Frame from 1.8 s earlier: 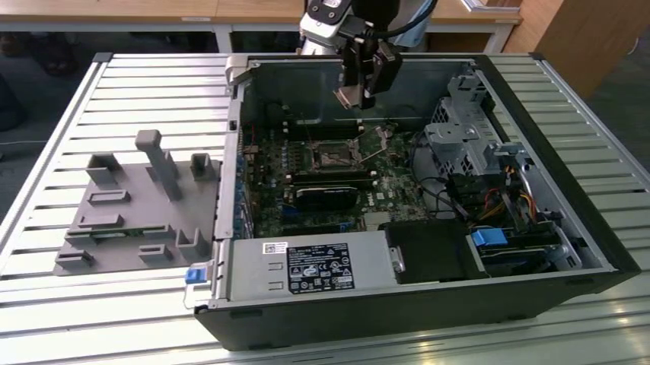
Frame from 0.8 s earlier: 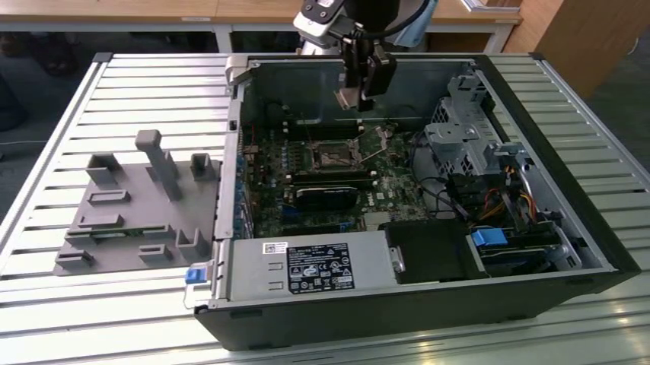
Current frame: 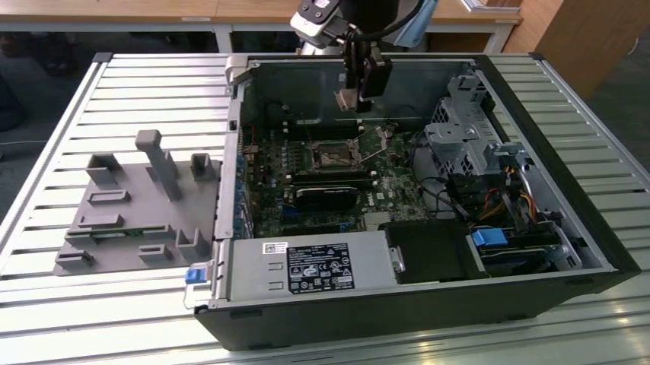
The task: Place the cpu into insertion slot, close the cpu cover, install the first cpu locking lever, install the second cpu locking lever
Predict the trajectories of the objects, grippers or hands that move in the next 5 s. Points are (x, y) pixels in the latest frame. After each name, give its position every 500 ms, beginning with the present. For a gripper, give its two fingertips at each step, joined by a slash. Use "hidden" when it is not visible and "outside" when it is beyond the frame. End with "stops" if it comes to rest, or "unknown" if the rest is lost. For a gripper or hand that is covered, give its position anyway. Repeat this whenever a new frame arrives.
silver square CPU: (351, 98) (350, 100) (349, 101) (348, 102) (346, 105) (344, 109) (343, 112) (342, 116) (341, 119) stops
gripper: (363, 114)/(354, 94) (361, 114)/(353, 95) (360, 113)/(352, 95) (358, 116)/(350, 97) (355, 119)/(350, 100) (353, 124)/(348, 105) (352, 127)/(347, 109) (351, 130)/(346, 111) (350, 132)/(345, 114) (350, 136)/(345, 117) (349, 138)/(344, 120)

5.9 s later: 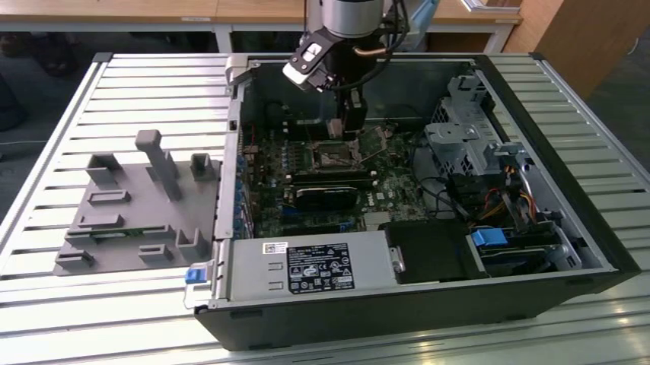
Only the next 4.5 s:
silver square CPU: (340, 128) (340, 130) (339, 131) (338, 132) (336, 134) (336, 137) (336, 140) stops
gripper: (348, 142)/(344, 124) (348, 144)/(343, 126) (347, 146)/(343, 128) (345, 147)/(341, 129) (344, 149)/(340, 131) (344, 152)/(339, 134) (343, 154)/(339, 136) stops

